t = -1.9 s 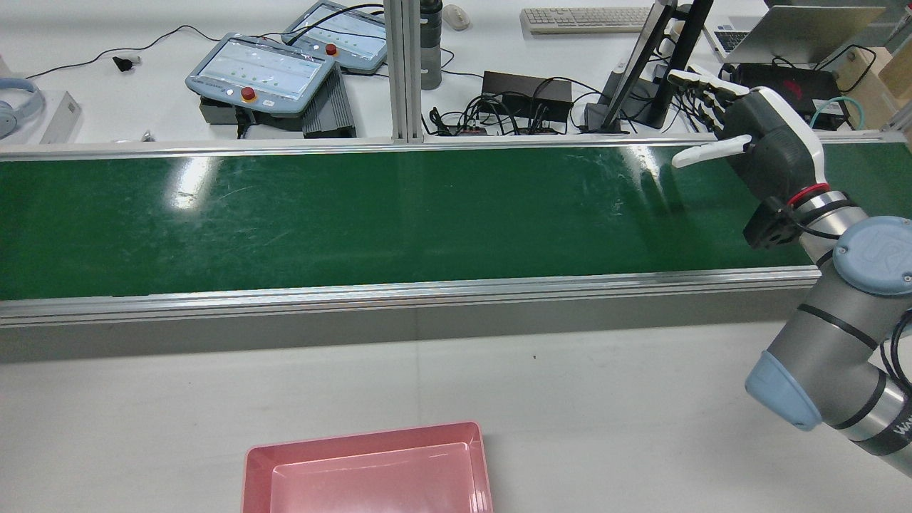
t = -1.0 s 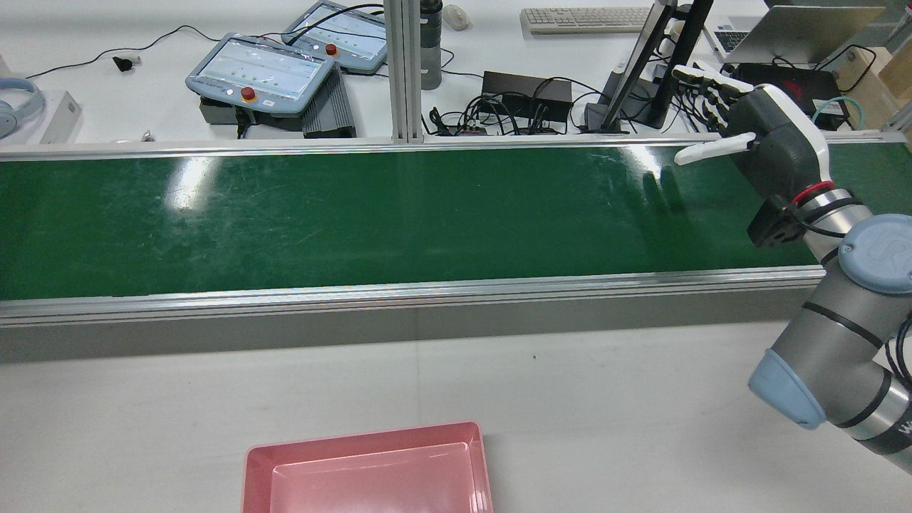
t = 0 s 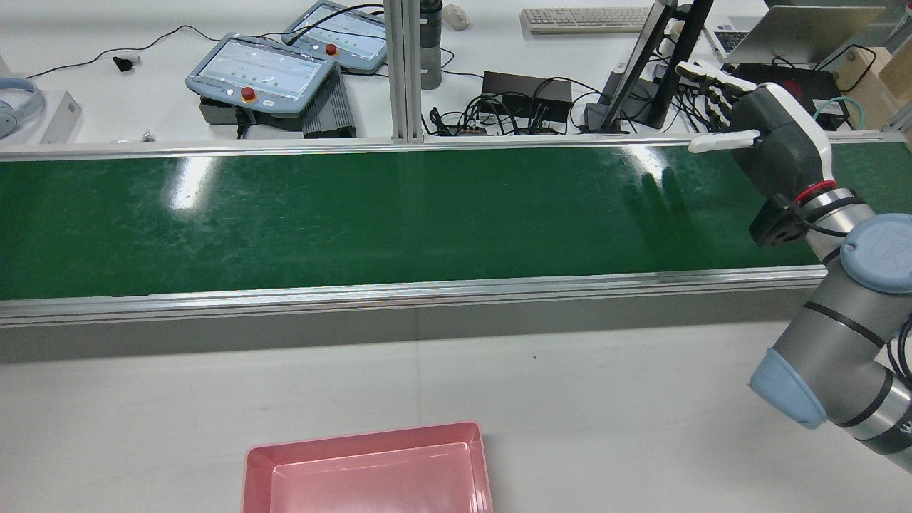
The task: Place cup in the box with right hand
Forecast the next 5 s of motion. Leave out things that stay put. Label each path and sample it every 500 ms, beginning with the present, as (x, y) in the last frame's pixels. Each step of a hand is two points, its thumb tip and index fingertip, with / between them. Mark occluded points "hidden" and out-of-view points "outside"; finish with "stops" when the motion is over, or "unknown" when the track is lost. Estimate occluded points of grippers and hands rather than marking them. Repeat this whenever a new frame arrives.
five-fingered robot hand: (690, 147)/(678, 64) (685, 147)/(674, 67) (683, 152)/(672, 70) (683, 154)/(671, 71) (683, 152)/(670, 69) (683, 152)/(669, 72) (683, 154)/(668, 78) (684, 155)/(667, 82) (681, 152)/(670, 69) stops

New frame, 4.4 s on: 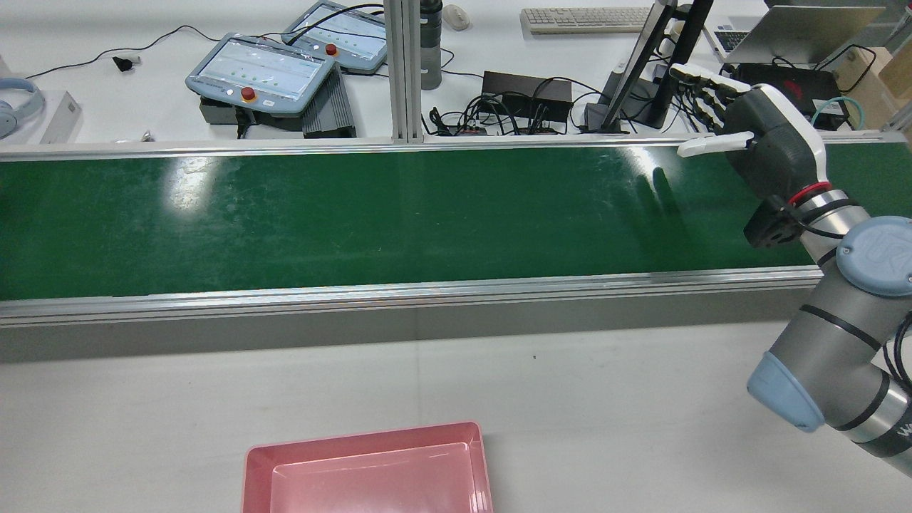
light blue plastic cup: hidden hidden hidden (4, 202) (11, 198) (21, 195) (34, 194) (49, 193) (65, 192) (81, 192) (99, 191)
five-fingered robot hand: (680, 151)/(671, 66) (680, 150)/(671, 69) (680, 149)/(670, 72) (680, 148)/(669, 74) (680, 148)/(668, 73) (681, 152)/(670, 69) (682, 157)/(670, 68) (682, 156)/(670, 68) (682, 154)/(671, 67) (670, 145)/(671, 73) (697, 125)/(671, 74)

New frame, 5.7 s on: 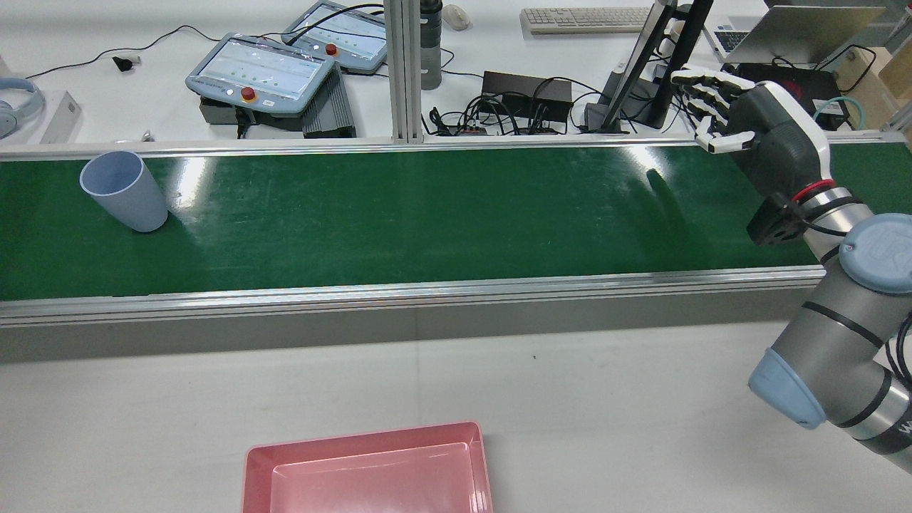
light blue plastic cup: (124, 191) (140, 189) (157, 189) (173, 189) (190, 188) (208, 188) (224, 187) (240, 187) (258, 187) (275, 186) (292, 185)
five-fingered robot hand: (705, 118)/(670, 78) (675, 146)/(670, 70) (676, 156)/(669, 71) (678, 166)/(668, 73) (678, 171)/(666, 75) (675, 154)/(660, 78) (667, 143)/(654, 76) (662, 144)/(650, 78) (659, 144)/(647, 76) (654, 151)/(640, 79) (645, 158)/(635, 83)

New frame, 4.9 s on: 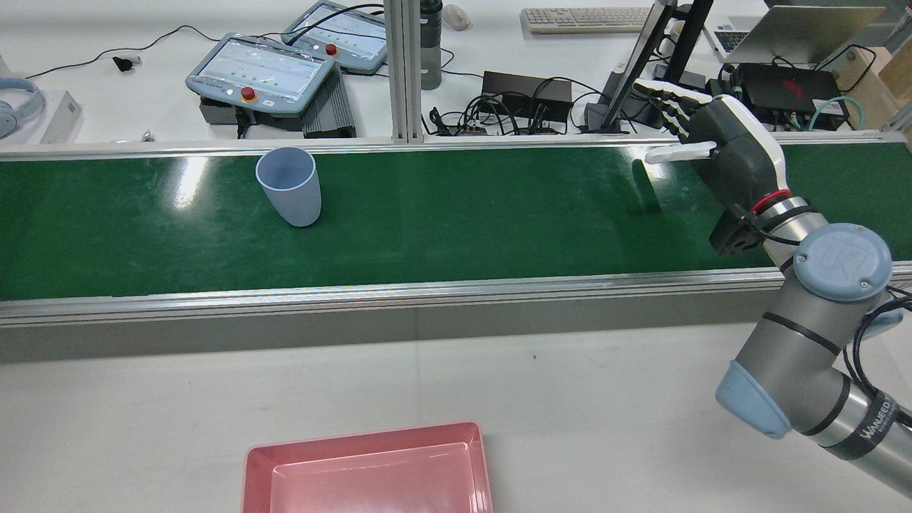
light blue plastic cup: (289, 185) (304, 185) (320, 185) (337, 184) (352, 184) (369, 183) (385, 182) (401, 181) (417, 181) (434, 181) (450, 181)

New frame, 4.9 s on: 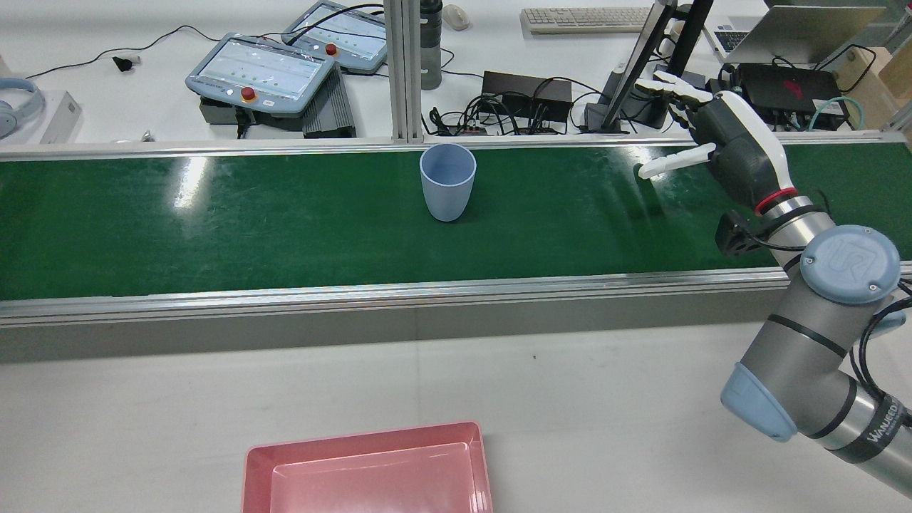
light blue plastic cup: (447, 181) (463, 181) (478, 180) (493, 180) (508, 179) (523, 178) (538, 178) (554, 178) (569, 178) (582, 176) (579, 169)
five-fingered robot hand: (640, 174)/(637, 81) (638, 172)/(633, 84) (635, 169)/(629, 88) (633, 167)/(625, 91) (631, 170)/(623, 98) (629, 174)/(622, 105) (624, 176)/(617, 112) (603, 193)/(593, 121) (586, 200)/(576, 126) (577, 199)/(567, 128) (568, 186)/(559, 128)

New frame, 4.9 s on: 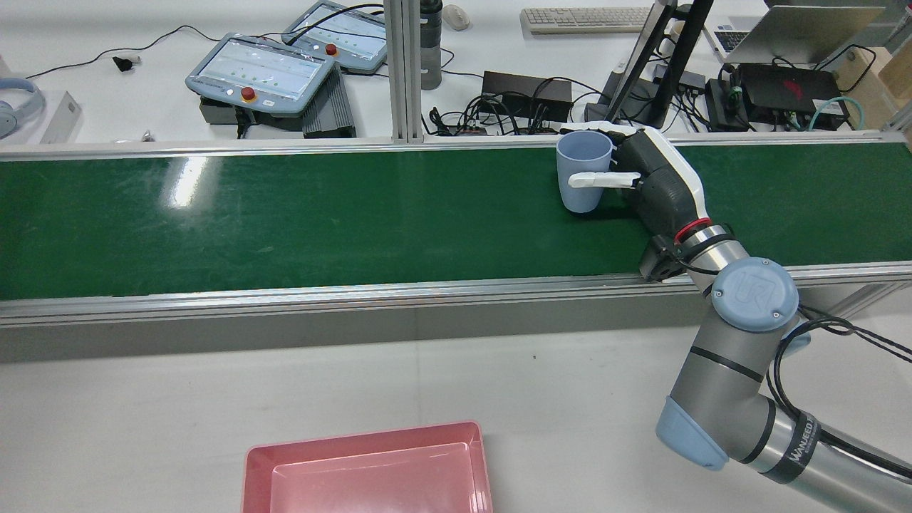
light blue plastic cup: (584, 171) (556, 162) (525, 139) (530, 149) (508, 263) (432, 380) (399, 436) (410, 501) (437, 506) (459, 512) (459, 512)
five-fingered robot hand: (570, 181)/(560, 128) (555, 204)/(554, 126) (514, 178)/(513, 99) (517, 196)/(507, 110) (500, 321)/(469, 233) (427, 437)/(392, 353) (395, 479)/(359, 401) (426, 507)/(356, 423) (425, 412)/(384, 344) (449, 311)/(432, 259) (625, 179)/(602, 135)

